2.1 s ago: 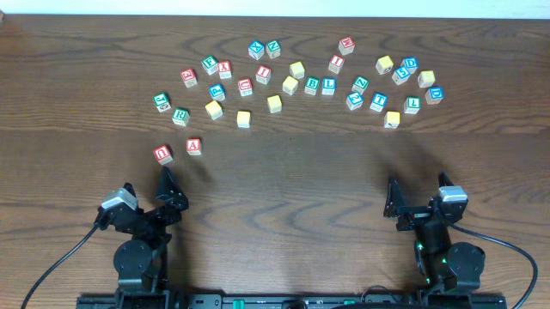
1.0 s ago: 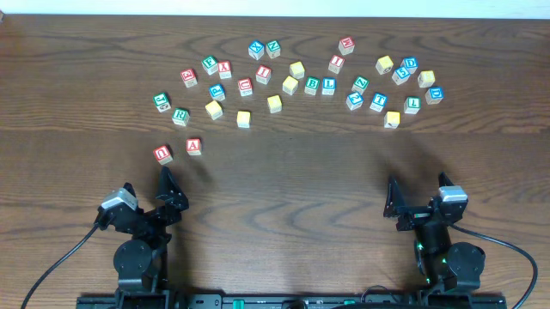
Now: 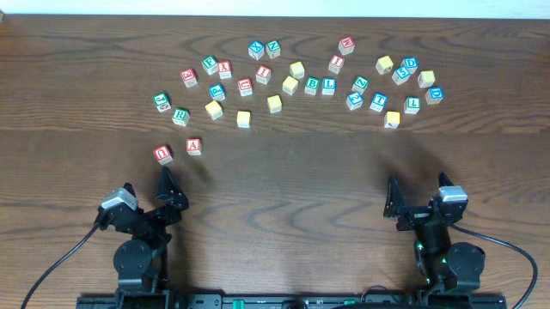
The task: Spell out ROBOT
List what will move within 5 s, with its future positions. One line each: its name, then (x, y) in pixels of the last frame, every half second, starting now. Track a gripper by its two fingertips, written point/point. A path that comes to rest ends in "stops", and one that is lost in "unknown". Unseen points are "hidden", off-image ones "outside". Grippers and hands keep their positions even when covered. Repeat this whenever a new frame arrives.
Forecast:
robot's left gripper: (130, 184)/(165, 169) (130, 183)/(166, 169) (132, 180)/(169, 169) (121, 145)/(165, 133) (101, 89)/(155, 83) (121, 83)/(169, 84) (120, 78)/(167, 82) (133, 92)/(176, 97) (144, 97)/(184, 103) (155, 114)/(191, 118) (155, 105)/(191, 112)

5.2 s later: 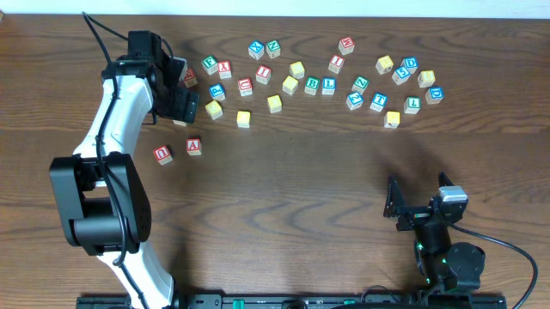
robot's left gripper: (156, 104)/(191, 112) (162, 111)/(195, 119) (163, 108)/(195, 115) (165, 108)/(196, 116) (166, 112)/(197, 119) (167, 112)/(196, 119) (167, 111)/(196, 119) (169, 116)/(197, 123) (173, 117)/(194, 122) (178, 118)/(190, 121) (179, 118)/(189, 120)

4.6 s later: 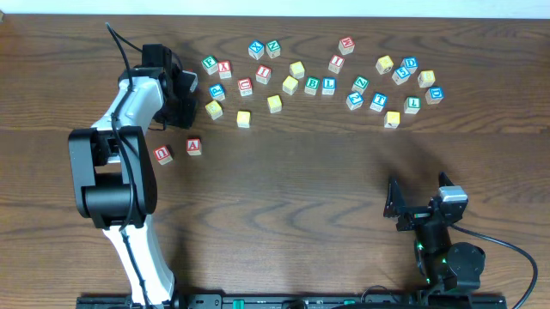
robot's left gripper: (178, 118)/(190, 121) (179, 117)/(189, 120) (174, 100)/(183, 103) (158, 66)/(169, 68) (197, 77)/(207, 80) (217, 109)/(227, 112) (227, 137)/(236, 139) (237, 173)/(246, 176) (226, 191)/(236, 193) stops

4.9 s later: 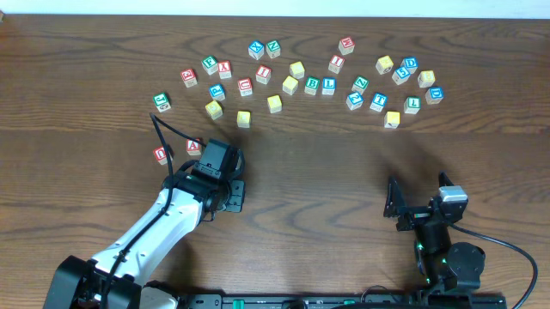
robot's left gripper: (226, 194)/(236, 195) (228, 193)/(237, 195) (227, 193)/(236, 195) (228, 191)/(237, 192) (223, 183)/(232, 184) (224, 178)/(232, 180) (224, 178)/(233, 180) (221, 179)/(236, 182) (217, 177)/(241, 182) (218, 166)/(245, 172) (220, 148)/(247, 155)

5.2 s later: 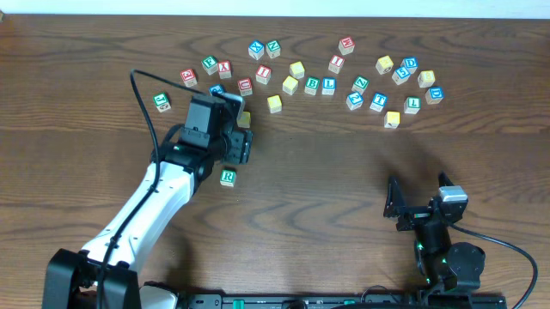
robot's left gripper: (221, 131)/(249, 139) (220, 111)/(249, 121) (217, 104)/(245, 113) (219, 105)/(245, 113) (222, 108)/(248, 116) (227, 105)/(252, 112) (229, 108)/(254, 115) (227, 111)/(251, 117) (229, 96)/(254, 102) (228, 103)/(251, 108) (228, 106)/(252, 111)

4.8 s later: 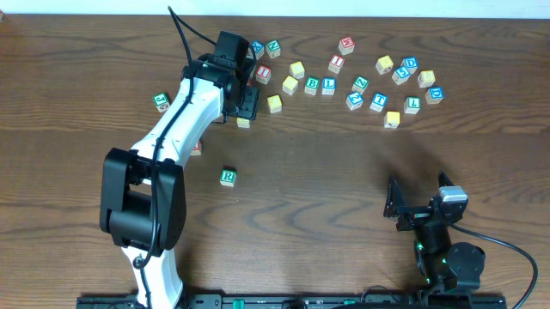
robot's left gripper: (228, 103)/(251, 108) (232, 114)/(254, 119) (232, 112)/(255, 117) (233, 116)/(255, 121) stops

